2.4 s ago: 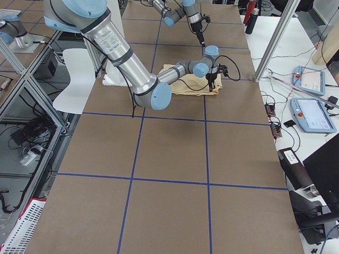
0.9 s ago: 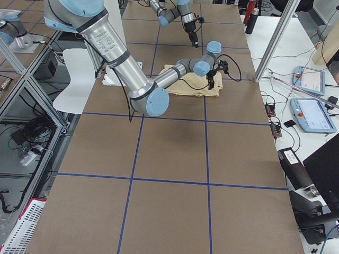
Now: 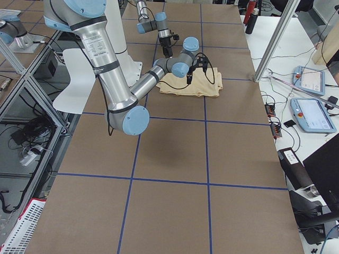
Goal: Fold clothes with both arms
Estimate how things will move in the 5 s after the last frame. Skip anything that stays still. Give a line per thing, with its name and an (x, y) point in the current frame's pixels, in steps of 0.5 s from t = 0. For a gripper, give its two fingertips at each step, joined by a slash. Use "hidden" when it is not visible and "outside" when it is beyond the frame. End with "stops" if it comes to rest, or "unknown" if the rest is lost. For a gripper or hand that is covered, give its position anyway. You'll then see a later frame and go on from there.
robot's left gripper: (168, 61)/(171, 62) (166, 64)/(170, 66) (164, 66)/(167, 68) (164, 67)/(166, 69) stops
robot's right gripper: (190, 72)/(189, 83) (189, 73)/(188, 84) (189, 73)/(188, 84) (189, 73)/(188, 85) (189, 73)/(188, 85) (189, 73)/(188, 85) (182, 71)/(179, 82) (167, 75)/(162, 84) (162, 80)/(157, 88) (163, 82)/(158, 90) (163, 83)/(158, 90)

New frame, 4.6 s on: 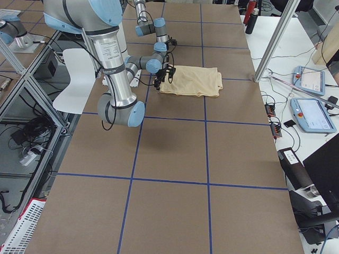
pale yellow shirt: (189, 80) (189, 80) (189, 80) (189, 80) (188, 80) (186, 79) (181, 78) (181, 77) (186, 77) (191, 77) (193, 78)
robot's left gripper: (167, 68)/(167, 68) (167, 68)/(167, 68) (167, 68)/(167, 68) (167, 68)/(167, 68) (166, 66)/(166, 66) (156, 64)/(156, 64) (149, 63)/(149, 63) (160, 56)/(161, 56) (183, 51)/(183, 51) (193, 58)/(193, 58) (195, 60)/(195, 60)
robot's right gripper: (163, 82)/(158, 90) (163, 83)/(158, 90) (162, 85)/(159, 89) (162, 86)/(162, 86) (161, 82)/(161, 83) (157, 81)/(157, 81) (153, 80)/(153, 80) (169, 77)/(169, 77) (189, 71)/(189, 71) (202, 76)/(202, 76) (205, 77)/(205, 77)

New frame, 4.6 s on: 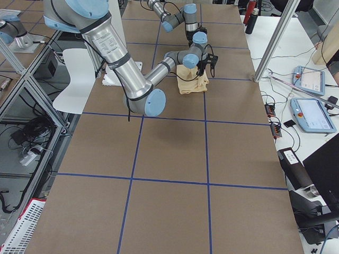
robot's left gripper: (194, 58)/(194, 59) (195, 60)/(195, 60) (195, 57)/(197, 59) (195, 49)/(198, 52) (193, 43)/(195, 46) stops
robot's right gripper: (203, 77)/(203, 77) (205, 77)/(205, 77) (207, 75)/(205, 79) (207, 67)/(203, 76) (195, 67)/(193, 77) (191, 71)/(192, 80) (195, 71)/(196, 79) (205, 71)/(206, 79) (211, 64)/(213, 72) (206, 65)/(208, 73) (204, 66)/(205, 74)

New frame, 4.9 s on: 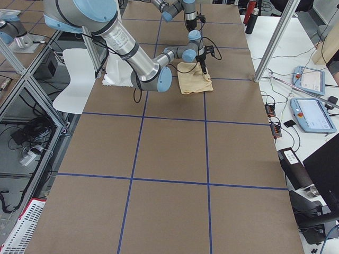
robot's left gripper: (192, 41)/(194, 45) (192, 41)/(194, 45) (192, 41)/(195, 45) (194, 39)/(197, 43) (195, 38)/(198, 42) (195, 38)/(198, 42) (195, 38)/(198, 42) (195, 38)/(198, 42) (197, 37)/(199, 41) (202, 29)/(203, 33) (205, 16)/(205, 20)
robot's right gripper: (204, 66)/(205, 74) (204, 68)/(205, 76) (206, 66)/(208, 74) (209, 60)/(211, 69) (203, 62)/(205, 70) (202, 69)/(205, 76) (207, 71)/(209, 79) (211, 68)/(214, 76) (212, 64)/(215, 72) (213, 66)/(215, 74) (215, 77)/(219, 86)

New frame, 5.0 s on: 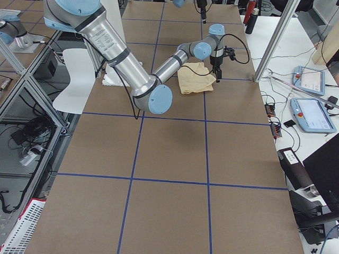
robot's left gripper: (205, 15)/(205, 20) (209, 2)/(208, 6) outside/(207, 4) (203, 0)/(202, 5) outside outside outside stops
robot's right gripper: (215, 78)/(219, 87) (214, 97)/(221, 108) (213, 112)/(220, 124) (212, 127)/(217, 140) (203, 138)/(204, 154) (194, 148)/(192, 165) (188, 161)/(189, 179) (190, 160)/(190, 179) (194, 151)/(192, 169) (192, 151)/(191, 169) (190, 155)/(190, 173)

